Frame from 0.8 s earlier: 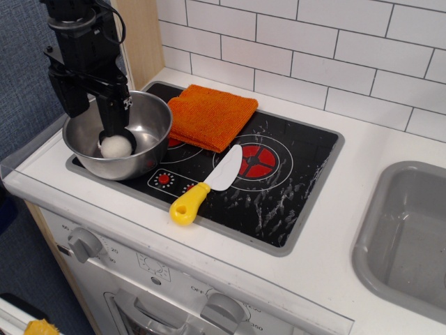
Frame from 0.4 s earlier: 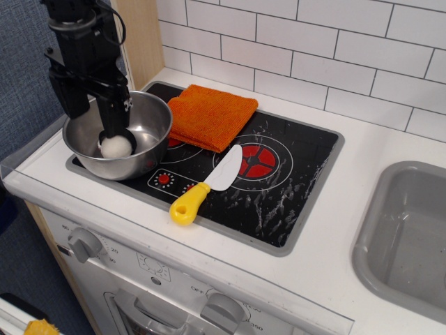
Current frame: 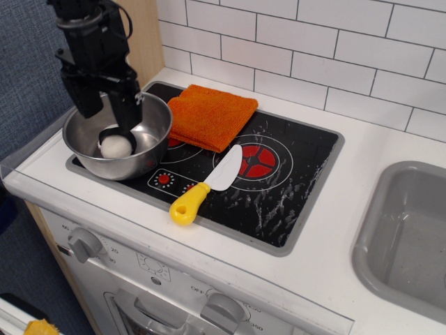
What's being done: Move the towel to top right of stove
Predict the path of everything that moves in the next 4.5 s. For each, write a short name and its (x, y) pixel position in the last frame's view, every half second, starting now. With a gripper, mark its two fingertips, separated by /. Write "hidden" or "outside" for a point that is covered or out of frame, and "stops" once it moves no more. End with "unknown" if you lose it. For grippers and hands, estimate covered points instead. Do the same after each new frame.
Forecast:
orange folded towel: (208, 117) (208, 117) (208, 117) (210, 117) (213, 117) (272, 135) (294, 142) (300, 143) (292, 142) (288, 142)
toy knife with yellow handle: (208, 184) (208, 184) (208, 184) (208, 184) (208, 184) (220, 193) stops
black robot gripper: (91, 114)/(130, 128) (130, 106)/(168, 120) (169, 98)/(207, 112) (188, 99)/(225, 112) (194, 105)/(230, 117) (259, 119)/(295, 137) (280, 126)/(317, 145) (285, 128)/(324, 146) (278, 103)/(319, 122) (282, 60)/(326, 79)

